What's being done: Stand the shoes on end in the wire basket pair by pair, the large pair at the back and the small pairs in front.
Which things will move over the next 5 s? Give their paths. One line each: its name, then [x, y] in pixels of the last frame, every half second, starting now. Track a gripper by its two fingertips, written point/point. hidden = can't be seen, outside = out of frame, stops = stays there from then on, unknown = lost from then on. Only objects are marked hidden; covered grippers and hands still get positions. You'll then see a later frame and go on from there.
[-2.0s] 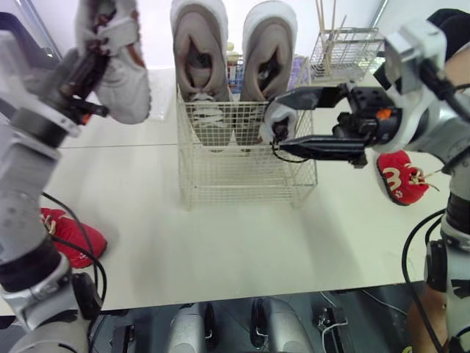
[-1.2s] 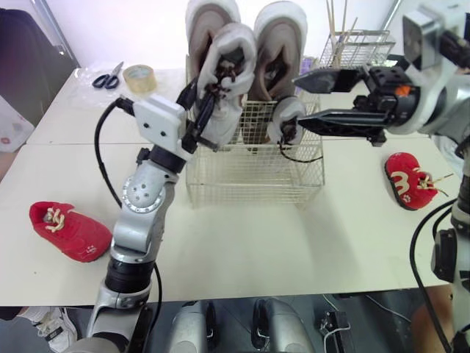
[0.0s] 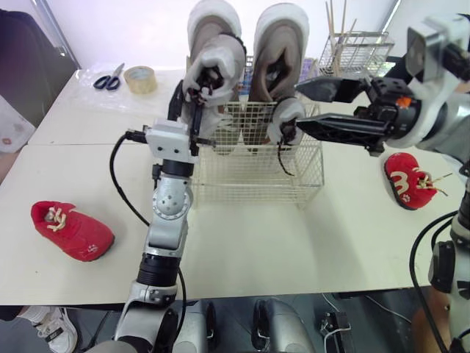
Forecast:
small white shoe: [211, 87] [231, 106] [251, 126] [253, 126] [253, 125] [252, 125] [250, 119] [243, 105] [234, 98] [219, 117] [209, 130]
left gripper: [182, 79]/[200, 94] [187, 100]/[214, 113] [192, 121]/[228, 132] [198, 97]/[227, 135] [237, 117]/[249, 157] [251, 93]/[265, 134] [251, 81]/[265, 118] [239, 71]/[252, 92] [225, 68]/[236, 76] [205, 95]/[215, 102] [181, 111]/[196, 119]
right gripper: [295, 88]/[295, 123] [292, 91]/[293, 126] [289, 94]/[290, 129] [291, 94]/[293, 130] [305, 105]/[304, 148] [309, 130]/[306, 174] [309, 127]/[304, 171] [306, 124]/[301, 167] [303, 120]/[298, 163] [300, 119]/[295, 160] [297, 118]/[292, 157]

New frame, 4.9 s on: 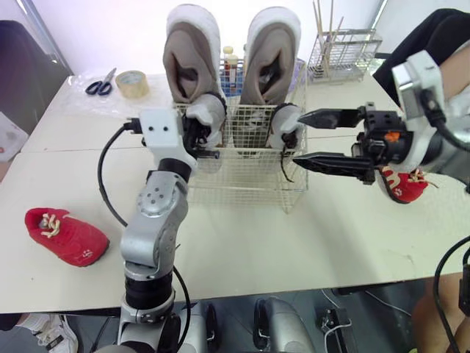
small white shoe: [207, 129] [216, 131] [222, 133] [223, 134] [218, 135] [211, 136] [205, 137] [205, 135] [206, 133] [207, 132] [211, 132]
small red shoe with yellow logo: [402, 176] [407, 179] [410, 181] [412, 181] [407, 176] [401, 162] [394, 148] [340, 145] [273, 144] [236, 160] [236, 182]
small red shoe: [67, 238] [71, 234] [75, 231] [78, 230] [76, 235] [70, 240] [64, 245] [62, 244] [62, 243] [62, 242] [65, 239]
left gripper: [188, 114]/[198, 122] [154, 97]/[185, 107] [172, 133]/[210, 152] [252, 225]/[276, 264] [259, 232]/[284, 275] [242, 227]/[266, 266] [224, 221]/[248, 257] [201, 194]/[215, 224] [177, 163]/[178, 184] [192, 150]/[188, 170] [187, 185]/[205, 218]
right gripper: [297, 120]/[292, 160] [301, 110]/[293, 146] [345, 122]/[344, 156] [427, 165]/[447, 194] [415, 194]/[452, 198] [402, 178]/[430, 181] [389, 161]/[407, 164] [352, 128]/[366, 152] [309, 90]/[321, 140] [275, 82]/[294, 147] [275, 99]/[294, 162]

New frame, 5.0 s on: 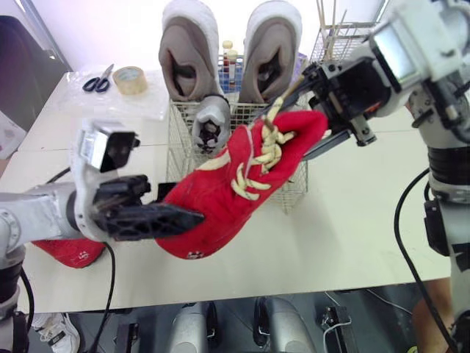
small red shoe with yellow logo: [236, 182] [242, 131] [222, 83] [232, 87] [242, 103] [257, 89] [263, 74] [266, 80] [275, 114] [275, 154] [272, 164]
left gripper: [187, 185]/[205, 218] [202, 163]/[222, 180] [205, 128]/[222, 124] [214, 134]/[232, 132] [219, 145]/[236, 149] [188, 153]/[209, 165] [124, 128]/[159, 137] [88, 104]/[131, 108] [114, 129]/[149, 138] [139, 154]/[167, 167] [145, 156]/[171, 168]
right gripper: [275, 99]/[294, 162] [283, 33]/[292, 125] [277, 36]/[308, 47] [272, 56]/[281, 55] [269, 74]/[263, 79] [289, 54]/[284, 53] [299, 38]/[295, 31] [295, 49]/[290, 46] [291, 88]/[286, 98] [285, 126]/[282, 150] [281, 135]/[279, 169]

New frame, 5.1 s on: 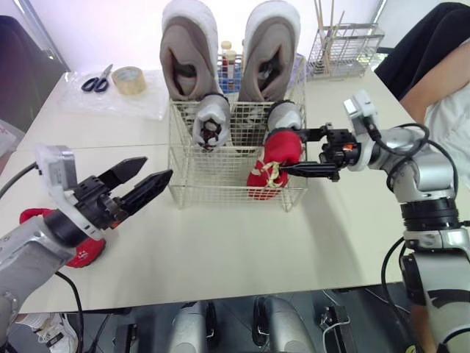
small white shoe: [211, 132] [211, 132] [204, 133] [212, 132] [214, 132] [214, 132] [215, 132] [215, 132] [218, 132] [224, 132] [224, 132]
small red shoe with yellow logo: [274, 164] [277, 165] [272, 166] [278, 167] [279, 166] [279, 166] [279, 166] [279, 166] [281, 166] [285, 166] [285, 166]
small red shoe: [64, 238] [63, 239] [53, 248] [60, 241] [62, 240] [62, 235] [147, 165] [207, 125] [203, 139] [209, 167] [200, 165]
left gripper: [147, 158]/[173, 171] [148, 175]/[173, 185] outside [4, 277]/[23, 266] [38, 234]/[49, 238] [46, 229]/[57, 235] [124, 158]/[139, 166] [181, 115]/[198, 129] [178, 134]/[193, 150] [187, 165]/[201, 179] [172, 178]/[196, 194]
right gripper: [282, 135]/[280, 169] [321, 69]/[330, 111] [234, 119]/[286, 175] [228, 154]/[280, 207] [240, 159]/[287, 212] [246, 154]/[289, 207] [253, 130]/[291, 176] [259, 124]/[293, 163] [261, 132]/[290, 168] [280, 172]/[298, 204] [277, 184]/[296, 215]

